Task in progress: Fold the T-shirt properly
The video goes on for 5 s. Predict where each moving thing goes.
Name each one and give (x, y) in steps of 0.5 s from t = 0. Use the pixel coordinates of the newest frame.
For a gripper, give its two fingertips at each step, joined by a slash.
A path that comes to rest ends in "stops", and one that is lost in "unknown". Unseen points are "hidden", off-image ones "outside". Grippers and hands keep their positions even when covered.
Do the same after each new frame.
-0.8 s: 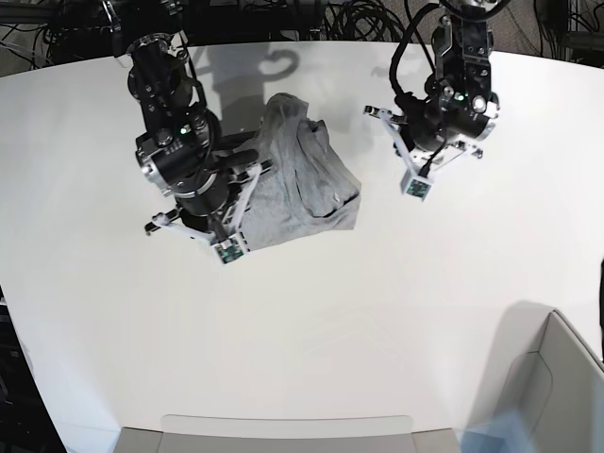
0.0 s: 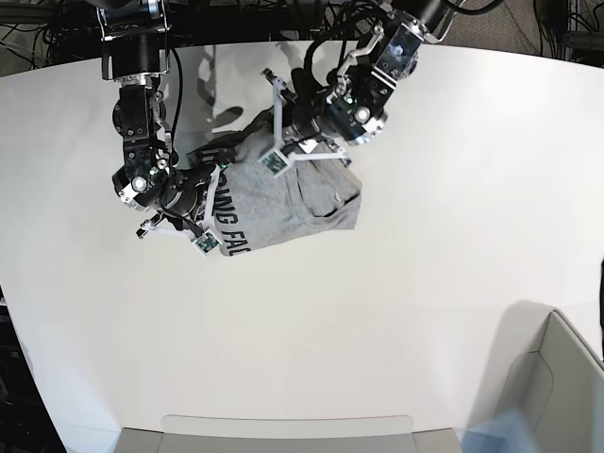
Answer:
grey T-shirt with black lettering: (283, 187) (296, 192) (309, 198) (320, 206) (326, 214) (322, 220) (431, 232) (475, 216) (478, 211) stops
robot's left gripper: (283, 118)/(283, 117) (382, 201)/(381, 201) (307, 175)/(306, 175) (343, 162)/(342, 161) (343, 214)/(343, 214) (296, 217)/(295, 217) (413, 210)/(412, 210) (463, 210)/(463, 210) (497, 214)/(497, 214) (474, 76)/(473, 76) (442, 1)/(441, 1)
robot's right gripper: (201, 215)/(201, 215) (254, 151)/(253, 152) (194, 231)/(194, 231) (272, 173)/(272, 173) (218, 168)/(218, 168) (179, 146)/(179, 146) (180, 151)/(179, 151) (184, 167)/(184, 167) (179, 174)/(179, 175) (224, 90)/(224, 90) (212, 42)/(212, 42)

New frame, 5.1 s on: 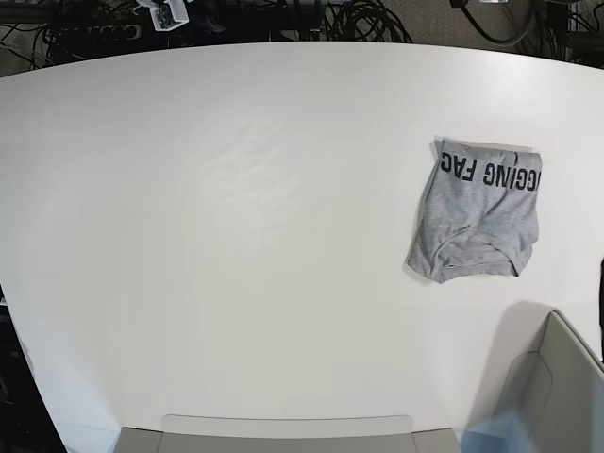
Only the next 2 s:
robot's right gripper: (215, 29)/(214, 29) outside outside (143, 6)/(143, 6) (142, 26)/(142, 26)

